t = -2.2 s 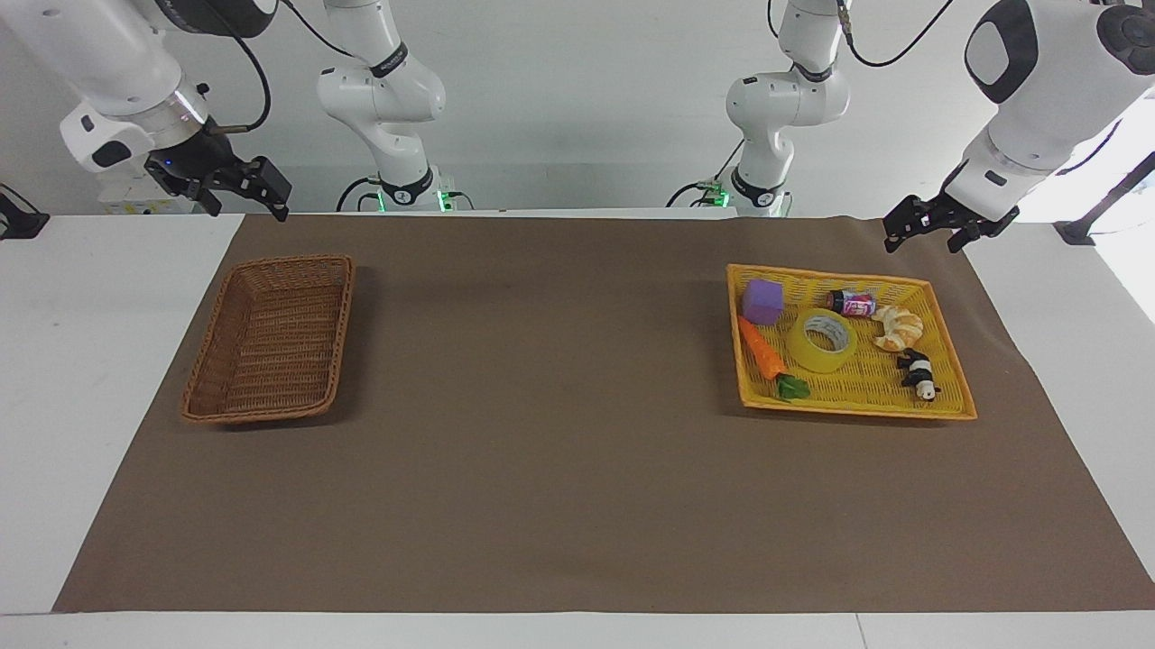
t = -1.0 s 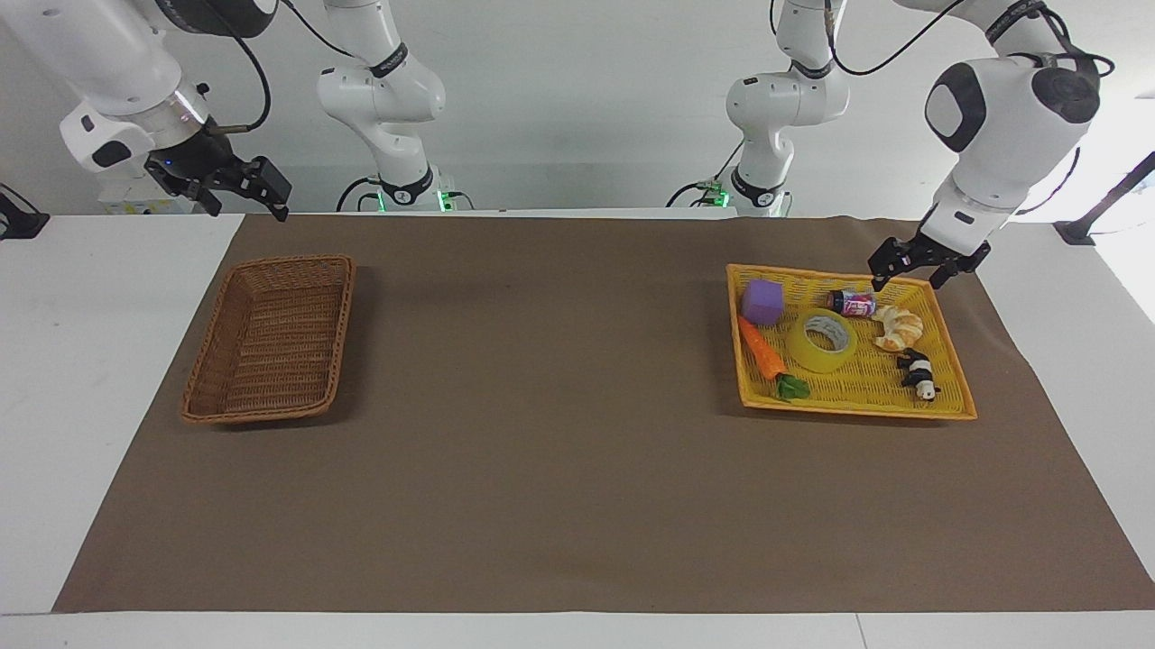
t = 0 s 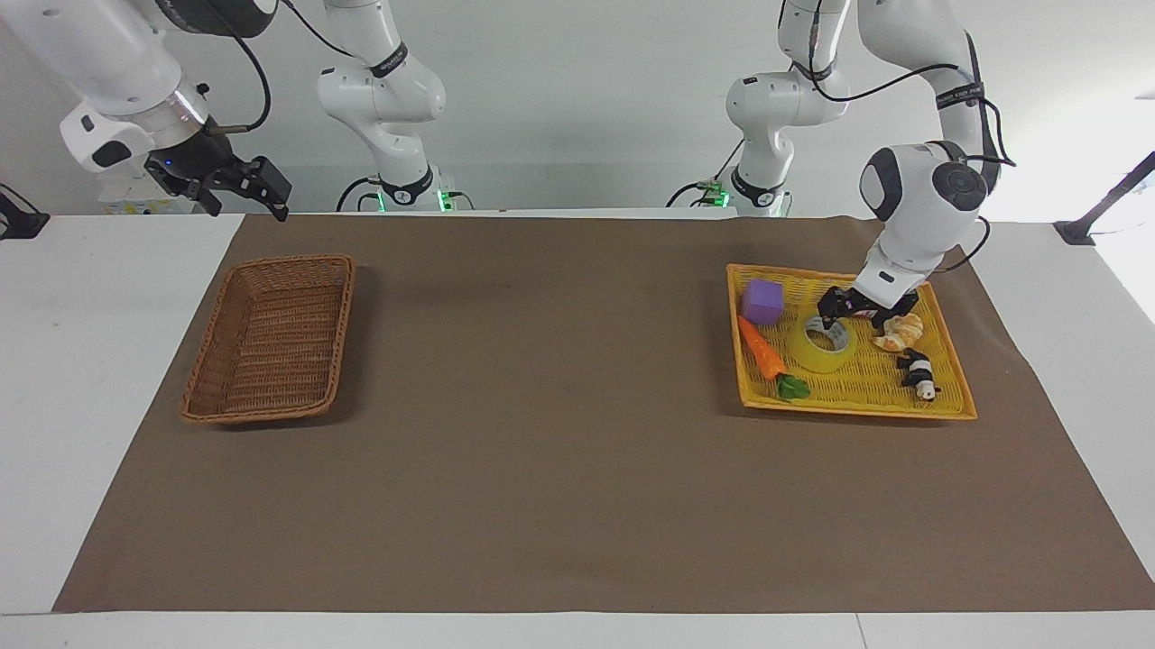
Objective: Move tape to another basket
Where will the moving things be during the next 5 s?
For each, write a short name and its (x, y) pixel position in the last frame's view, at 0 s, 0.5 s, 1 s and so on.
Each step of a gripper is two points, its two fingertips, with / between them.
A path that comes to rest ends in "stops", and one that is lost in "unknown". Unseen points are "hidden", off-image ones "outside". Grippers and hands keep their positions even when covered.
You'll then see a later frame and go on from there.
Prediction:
yellow tape roll: (821, 341) (821, 341) (821, 341) (819, 338) (820, 336) (817, 336) (770, 343) (670, 315) (626, 289) stops
robot's left gripper: (829, 327)/(875, 326) (826, 335)/(859, 334) (821, 339)/(849, 338) (828, 342)/(844, 342) (830, 342)/(841, 342) (849, 346)/(860, 346) (795, 350)/(806, 349) (683, 324)/(694, 322) (635, 292)/(646, 291) stops
robot's right gripper: (219, 210)/(282, 215) (219, 210)/(282, 215) (219, 210)/(282, 215) (219, 210)/(282, 215) (219, 210)/(282, 215) (210, 213)/(272, 219) (246, 225)/(305, 219) (304, 237)/(341, 211) (410, 267)/(432, 232) (511, 286)/(530, 257) (568, 292)/(590, 267)

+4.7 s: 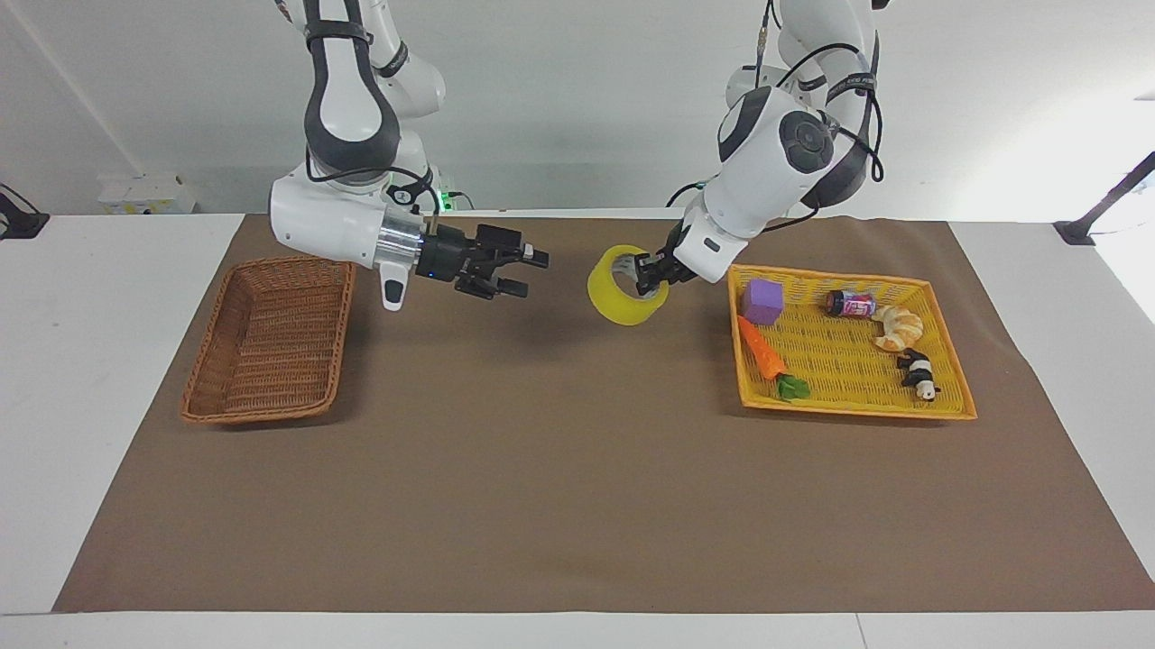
yellow tape roll: (628, 285) (630, 279) (632, 278) (633, 278) (633, 278) (630, 282) (548, 292) (377, 295) (276, 292) (291, 313) (296, 319)
robot's left gripper: (641, 291)/(652, 290) (642, 286)/(653, 285) (643, 284)/(654, 283) (645, 285)/(655, 283) (646, 285)/(657, 283) (641, 280)/(669, 277) (760, 259)/(807, 249) (900, 266)/(956, 258) (909, 265)/(965, 257) (918, 266)/(973, 257) (940, 264)/(994, 255)
robot's right gripper: (531, 290)/(551, 262) (576, 290)/(598, 265) (602, 286)/(627, 260) (601, 287)/(625, 263) (612, 283)/(627, 268) (611, 286)/(625, 272) (552, 302)/(567, 289) (344, 297)/(354, 283) (254, 298)/(261, 283) (275, 319)/(283, 304) (281, 325)/(290, 311)

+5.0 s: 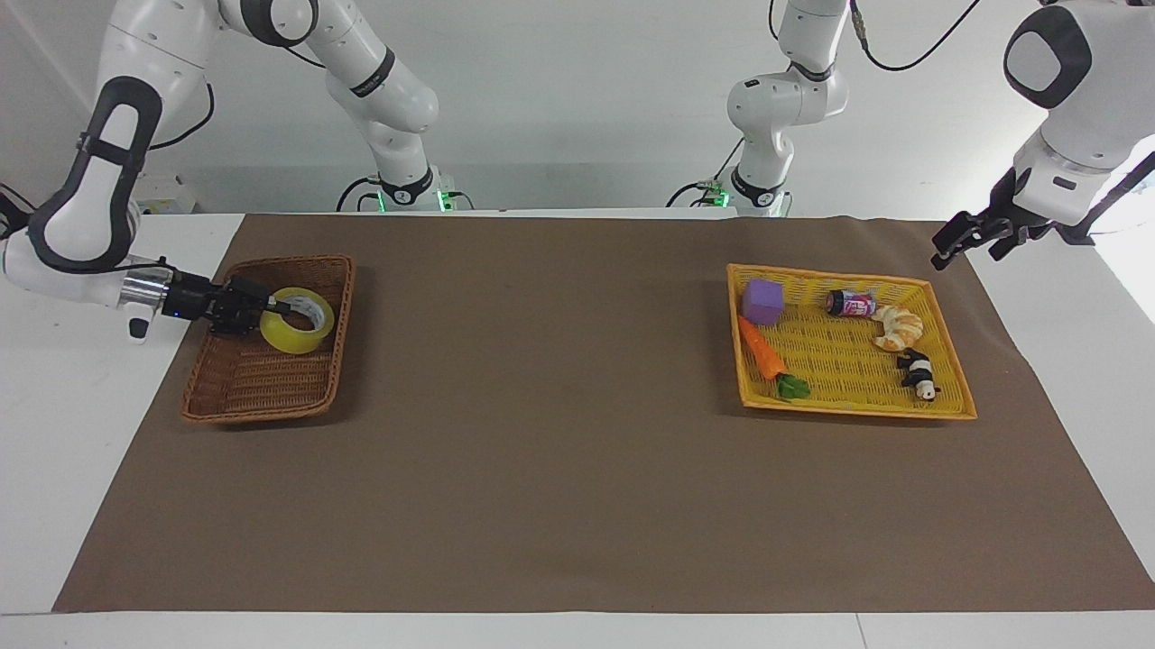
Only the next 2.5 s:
robot's left gripper: (940, 264)/(994, 255) (908, 268)/(964, 263) (900, 260)/(958, 259) (890, 265)/(950, 265) stops
robot's right gripper: (281, 325)/(290, 311) (262, 332)/(283, 307) (220, 313)/(262, 286) (203, 266)/(263, 253) (215, 234)/(279, 230) (219, 240)/(287, 237)

